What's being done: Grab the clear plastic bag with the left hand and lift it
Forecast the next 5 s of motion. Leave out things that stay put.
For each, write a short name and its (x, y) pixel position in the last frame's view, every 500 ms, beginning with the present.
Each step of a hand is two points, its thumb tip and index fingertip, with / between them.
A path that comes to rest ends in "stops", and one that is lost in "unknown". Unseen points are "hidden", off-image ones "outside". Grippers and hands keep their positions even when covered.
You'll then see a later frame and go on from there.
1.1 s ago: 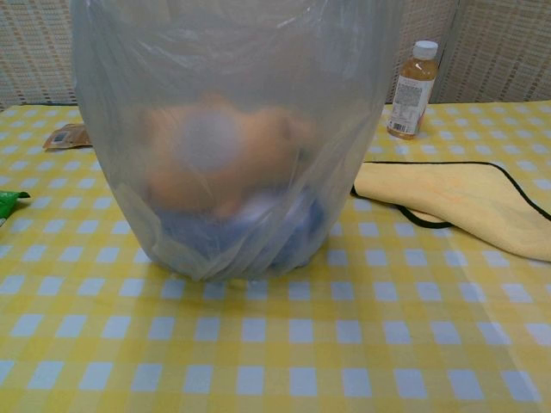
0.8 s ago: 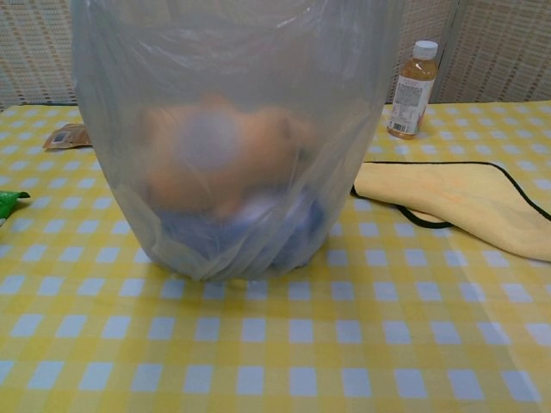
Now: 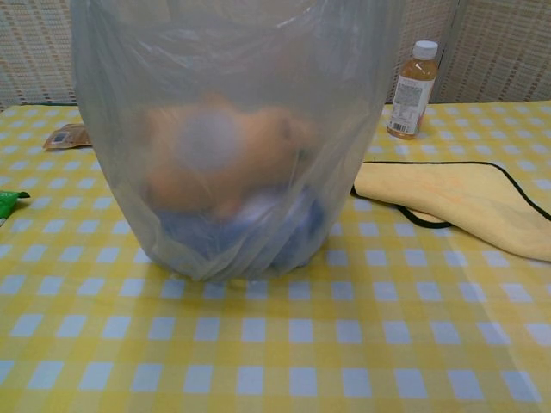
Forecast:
clear plastic bag: (236, 125) (235, 125) (234, 125) (235, 126) (237, 127) (241, 127) (240, 128) (239, 132) (247, 138) (251, 138) (255, 138)
left robot hand: outside outside outside (72, 0)/(118, 0) (92, 0)/(144, 0) (130, 0)/(185, 0) (162, 0)/(225, 0) (207, 0)/(275, 0) (251, 0)/(319, 0) (283, 0)/(349, 0) (307, 0)/(374, 0)

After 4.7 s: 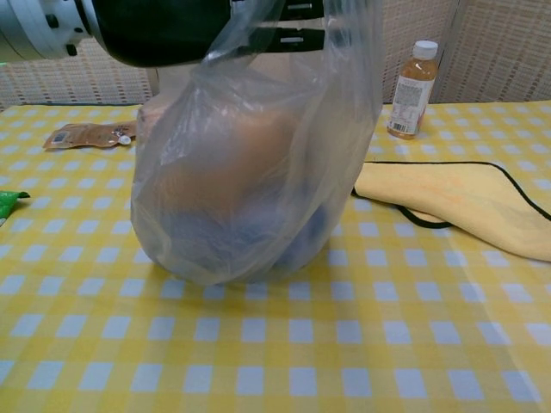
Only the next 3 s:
clear plastic bag: (253, 139) (257, 137) (284, 138) (261, 144) (251, 150) (261, 120) (241, 50)
orange plush toy: (224, 155) (225, 156) (238, 164) (241, 168) (239, 169) (257, 116) (226, 7)
blue and white tissue pack: (242, 225) (244, 226) (257, 232) (258, 236) (257, 237) (277, 204) (247, 97)
left robot hand: (297, 0)/(366, 0) (314, 0)/(379, 0) outside outside outside outside outside

